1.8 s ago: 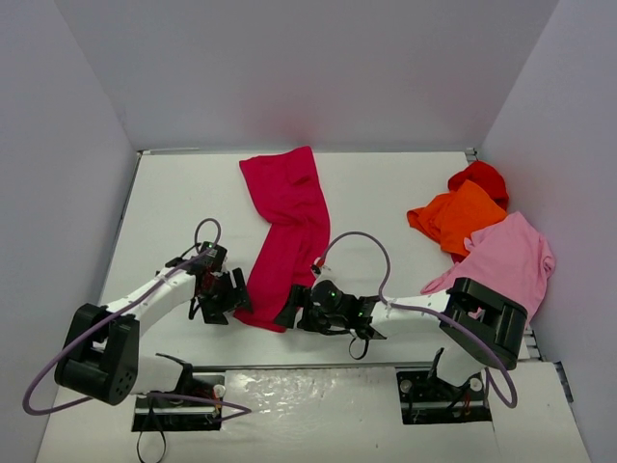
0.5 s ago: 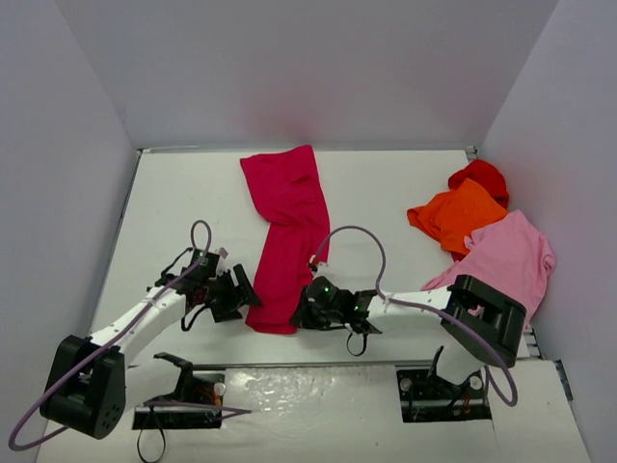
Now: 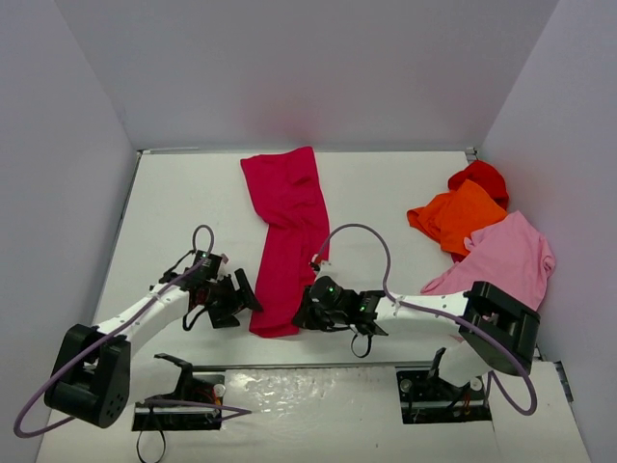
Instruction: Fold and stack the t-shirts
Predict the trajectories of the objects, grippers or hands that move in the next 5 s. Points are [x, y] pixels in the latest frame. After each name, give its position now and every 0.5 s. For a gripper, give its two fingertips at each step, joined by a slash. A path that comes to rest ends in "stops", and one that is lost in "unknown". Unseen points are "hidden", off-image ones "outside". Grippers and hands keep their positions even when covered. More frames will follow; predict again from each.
robot's left gripper: [241, 322]/[260, 310] [260, 319]/[263, 316] [260, 320]/[260, 320] [261, 308]/[261, 308] [251, 310]/[251, 310] [254, 283]/[254, 283] [268, 258]/[268, 258] [273, 254]/[274, 254] [249, 253]/[276, 241] [241, 270]/[268, 257] [238, 293]/[264, 280]
robot's right gripper: [295, 323]/[295, 323] [294, 327]/[294, 327] [295, 329]/[295, 329] [300, 321]/[300, 321] [299, 325]/[299, 325] [303, 283]/[303, 283] [310, 256]/[310, 256] [303, 251]/[315, 249] [298, 250]/[298, 250] [295, 259]/[295, 259] [294, 242]/[294, 242]

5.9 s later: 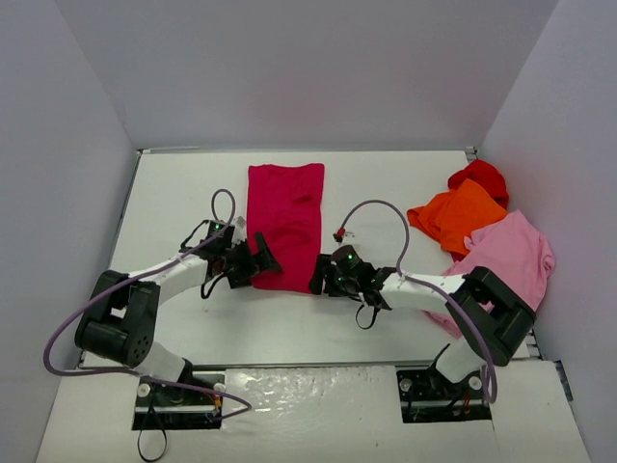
crimson t-shirt: [284, 229] [286, 231] [289, 237] [291, 241] [288, 242] [285, 247] [286, 254] [288, 260] [290, 262] [293, 247] [297, 232]
robot's left gripper: [257, 283]/[281, 270] [258, 283]/[281, 271] [258, 295]/[270, 289] [256, 298]/[274, 288] [267, 296]/[267, 296] [260, 302]/[260, 302] [254, 317]/[254, 317] [251, 311]/[251, 311] [265, 262]/[265, 262] [274, 253]/[274, 253] [278, 206]/[285, 201]
robot's right gripper: [312, 288]/[329, 289] [300, 284]/[300, 284] [314, 295]/[314, 295] [312, 298]/[312, 298] [309, 298]/[309, 298] [305, 316]/[306, 316] [309, 332]/[309, 332] [303, 321]/[304, 321] [314, 279]/[314, 279] [318, 257]/[319, 257] [317, 236]/[319, 236]

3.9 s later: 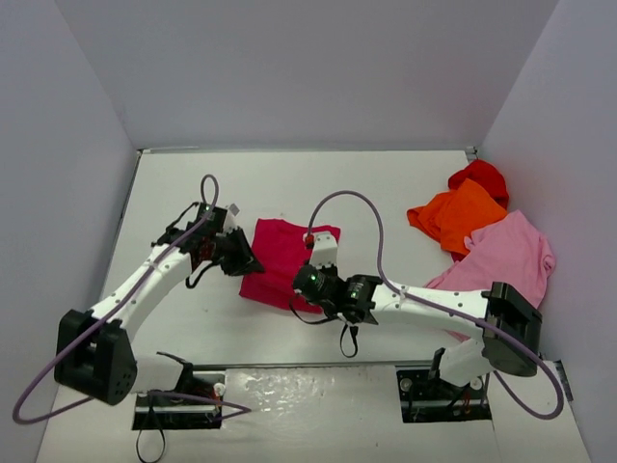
crimson t-shirt: [289, 265] [293, 250] [296, 235] [298, 227] [298, 227] [298, 227] [298, 227] [298, 227] [298, 227] [298, 227] [297, 232]
robot's left gripper: [261, 271]/[261, 271] [273, 257]/[273, 257] [279, 211]/[281, 209] [282, 209]/[285, 207] [260, 225]/[280, 214] [259, 228]/[278, 217] [269, 225]/[280, 218] [271, 220]/[279, 215] [269, 228]/[277, 223] [270, 229]/[278, 224] [276, 220]/[276, 220]
robot's right gripper: [312, 285]/[312, 285] [318, 262]/[319, 262] [318, 237]/[319, 237] [317, 228]/[317, 228] [315, 229]/[315, 229] [315, 229]/[315, 229] [314, 230]/[314, 230] [314, 233]/[314, 233] stops

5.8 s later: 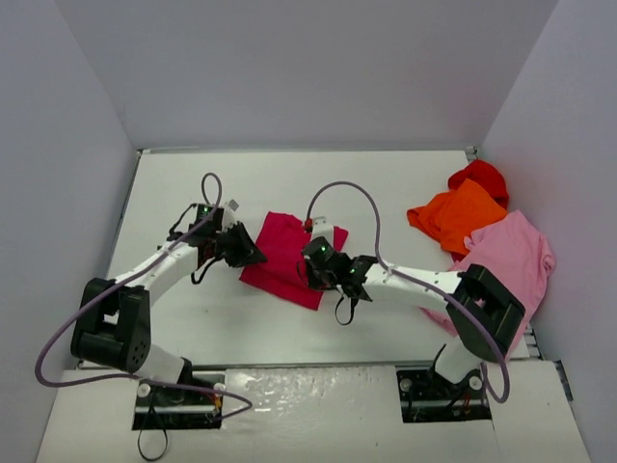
crimson t-shirt: [294, 259] [291, 270] [288, 287] [284, 300] [279, 308] [282, 299] [285, 291] [287, 287] stops
robot's left gripper: [265, 260]/[265, 260] [251, 288]/[251, 288] [239, 314]/[239, 314] [225, 330]/[225, 330] [222, 339]/[222, 339] [239, 288]/[239, 288] [255, 260]/[255, 260] [259, 259]/[259, 259] [255, 258]/[264, 254] [245, 260]/[269, 248] [238, 260]/[253, 253]
robot's right gripper: [308, 275]/[308, 275] [303, 308]/[303, 308] [293, 341]/[293, 341] [279, 367]/[279, 367] [279, 374]/[279, 374] [298, 311]/[298, 311] [310, 272]/[310, 272] [311, 263]/[311, 263] [311, 256]/[320, 254] [312, 244]/[335, 240] [305, 283]/[305, 283]

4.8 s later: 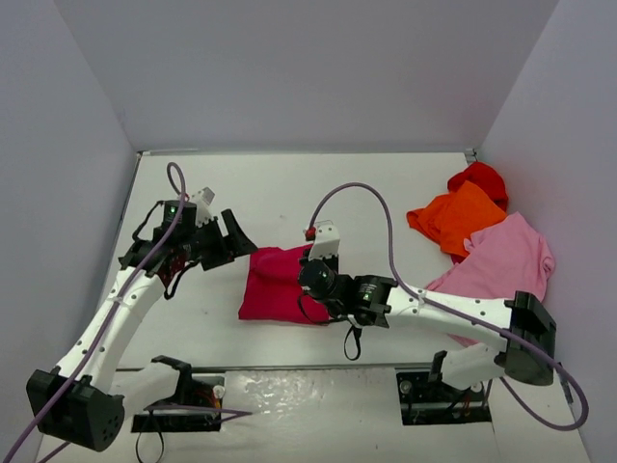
crimson t-shirt: [287, 285] [287, 280] [287, 278] [288, 274] [288, 274] [288, 274] [291, 270] stops
robot's left gripper: [236, 256]/[255, 248] [241, 279]/[254, 272] [242, 279]/[255, 272] [245, 286]/[257, 279] [248, 284]/[259, 278] [250, 282]/[260, 276] [250, 285]/[260, 280] [250, 286]/[260, 280] [252, 286]/[255, 284] [250, 280]/[250, 280] [228, 289]/[247, 281]
robot's right gripper: [307, 267]/[307, 267] [295, 299]/[295, 299] [293, 267]/[293, 267] [296, 217]/[296, 217] [308, 238]/[308, 238] [323, 258]/[323, 258] [323, 251]/[323, 251] [332, 234]/[332, 234] [332, 239]/[332, 239] [337, 230]/[337, 230] [304, 246]/[304, 246]

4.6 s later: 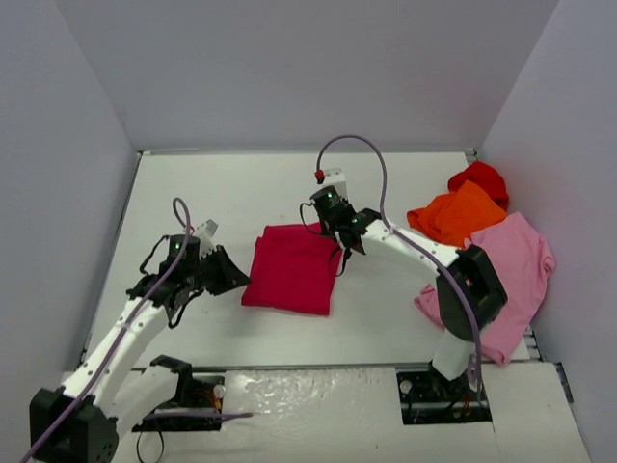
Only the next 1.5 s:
crimson t-shirt: [292, 269] [291, 270] [282, 275] [283, 280]
robot's left gripper: [249, 279]/[249, 279] [226, 291]/[244, 283] [212, 313]/[231, 304] [213, 307]/[238, 296]
robot's right gripper: [331, 223]/[331, 223] [303, 247]/[303, 247] [290, 252]/[290, 252] [281, 250]/[300, 245]

